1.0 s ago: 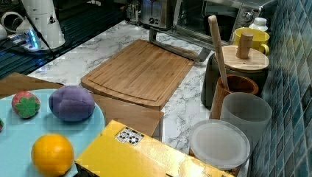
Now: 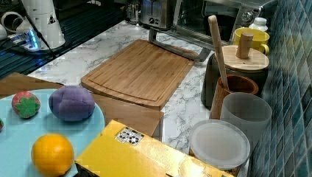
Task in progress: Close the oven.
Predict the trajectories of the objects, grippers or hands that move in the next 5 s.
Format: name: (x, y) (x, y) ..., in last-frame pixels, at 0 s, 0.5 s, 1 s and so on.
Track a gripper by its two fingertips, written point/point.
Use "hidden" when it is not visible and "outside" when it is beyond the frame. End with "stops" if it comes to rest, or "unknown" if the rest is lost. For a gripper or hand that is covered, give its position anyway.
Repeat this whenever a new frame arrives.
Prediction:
glass toaster oven door: (186, 41) (186, 41) (186, 41) (186, 41) (186, 41) (186, 41) (186, 41) (186, 41) (186, 41) (186, 34) (189, 27)
black robot gripper: outside outside outside (169, 38)/(166, 35) (169, 44)/(165, 42) (171, 48)/(167, 46) (175, 49)/(171, 47) (179, 51)/(174, 49) (179, 51)/(175, 49) (184, 39)/(179, 37) (186, 32)/(181, 30)

